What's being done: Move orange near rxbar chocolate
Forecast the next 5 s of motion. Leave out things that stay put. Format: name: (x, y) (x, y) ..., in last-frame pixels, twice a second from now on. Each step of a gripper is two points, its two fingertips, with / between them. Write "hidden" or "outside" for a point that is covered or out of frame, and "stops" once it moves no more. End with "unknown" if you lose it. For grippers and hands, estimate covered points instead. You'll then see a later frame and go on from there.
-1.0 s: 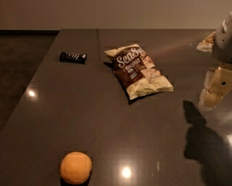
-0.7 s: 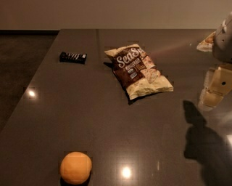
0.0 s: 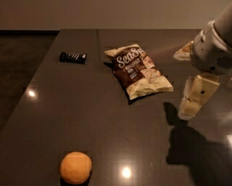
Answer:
orange: (76, 168) (76, 168) (76, 168) (76, 168) (76, 168) (76, 168) (76, 168) (76, 165) (77, 158) (94, 137) (117, 113)
robot gripper: (174, 56)/(181, 118) (148, 69)/(159, 137) (123, 85)/(137, 161) (103, 98)/(119, 179) (87, 108)/(103, 185) (76, 116)/(92, 185) (73, 125)/(88, 185) (71, 134)/(84, 184) (74, 145)/(81, 178) (92, 125)/(96, 155) (117, 103)/(117, 129)

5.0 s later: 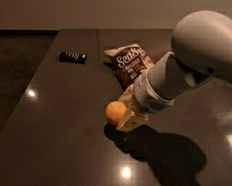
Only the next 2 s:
orange: (117, 113) (133, 104) (138, 101) (142, 101) (146, 101)
robot gripper: (117, 103)/(117, 129) (133, 96)/(132, 118) (138, 93)/(135, 113) (142, 93)/(139, 113) (146, 93)/(142, 113)

